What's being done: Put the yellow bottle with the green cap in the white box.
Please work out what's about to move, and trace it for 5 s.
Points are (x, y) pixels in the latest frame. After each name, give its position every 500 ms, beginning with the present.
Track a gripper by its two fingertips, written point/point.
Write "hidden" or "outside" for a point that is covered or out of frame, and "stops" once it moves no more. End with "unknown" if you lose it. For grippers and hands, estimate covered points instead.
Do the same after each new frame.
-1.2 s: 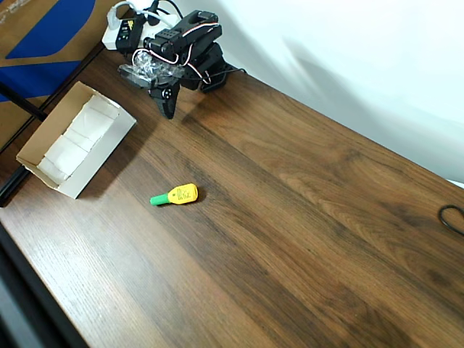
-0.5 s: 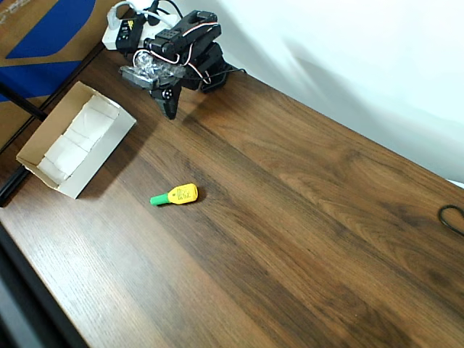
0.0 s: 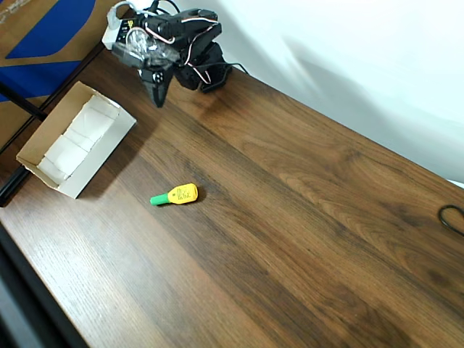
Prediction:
yellow bottle with green cap: (177, 195) (177, 195) (177, 195) (177, 195) (177, 195) (177, 195) (177, 195) (177, 195) (177, 192) (178, 185) (167, 181)
gripper: (131, 111)/(131, 111) (130, 124)/(130, 124) (121, 152)/(121, 152) (140, 184)/(133, 188) (168, 198)/(164, 205) (167, 205)/(162, 213) (158, 209)/(150, 224) (159, 218)/(153, 233) (159, 216)/(154, 230) (157, 213)/(155, 220) (149, 211)/(147, 216)

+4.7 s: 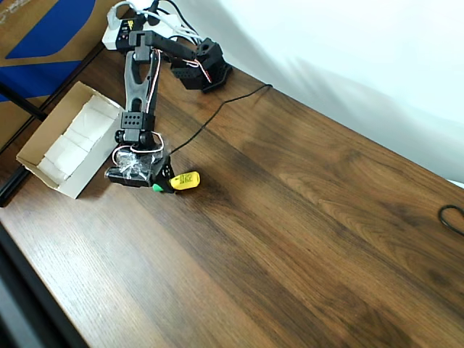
yellow bottle with green cap: (179, 182) (156, 178) (123, 155) (88, 127) (71, 115) (60, 124) (62, 124) (74, 138) stops
gripper: (157, 213)/(155, 218) (127, 205)/(122, 210) (82, 169)/(74, 171) (42, 123)/(33, 120) (24, 95)/(15, 91) (19, 121)/(10, 118) (22, 116)/(12, 113) (24, 113)/(23, 113) (47, 106)/(47, 106) (98, 109)/(98, 109) (117, 119)/(117, 119)

